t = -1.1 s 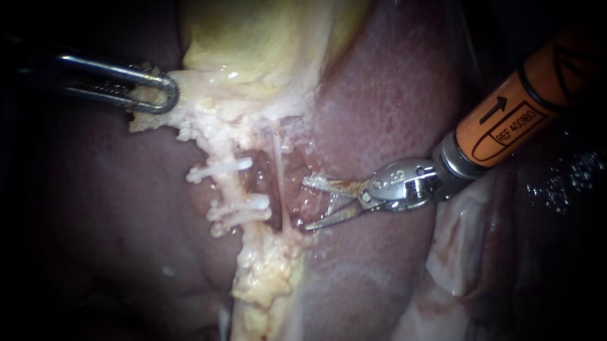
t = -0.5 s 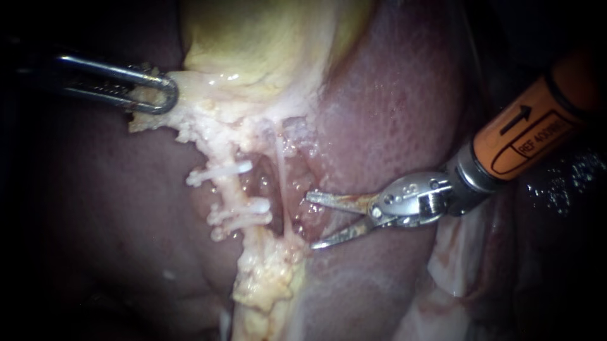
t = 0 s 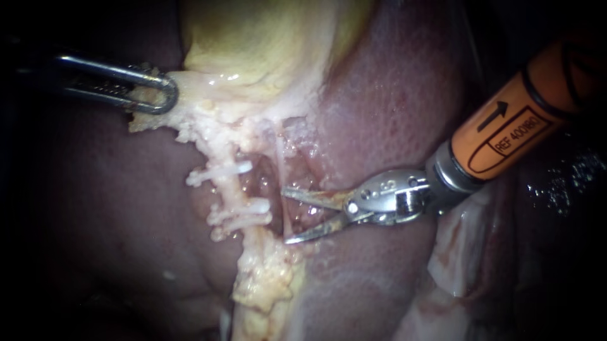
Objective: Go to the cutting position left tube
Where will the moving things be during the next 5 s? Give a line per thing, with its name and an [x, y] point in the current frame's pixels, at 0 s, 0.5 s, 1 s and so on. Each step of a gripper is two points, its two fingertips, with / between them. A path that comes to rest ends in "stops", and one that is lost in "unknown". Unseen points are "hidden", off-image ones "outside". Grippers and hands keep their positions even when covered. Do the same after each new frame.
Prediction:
pale tube with white clips: [232, 195] [232, 195] [232, 195] [227, 194] [212, 193] [206, 191] [222, 193] [221, 196] [213, 198] [213, 203] [211, 206]
right gripper: [283, 191]/[285, 241] [268, 175]/[269, 224] [244, 187]/[251, 236] [211, 183]/[214, 231] [183, 177]/[181, 222] [171, 171]/[166, 216] [179, 172]/[180, 214] [170, 182]/[175, 225] [158, 189]/[163, 233] [155, 196]/[161, 243] [153, 199]/[158, 248]

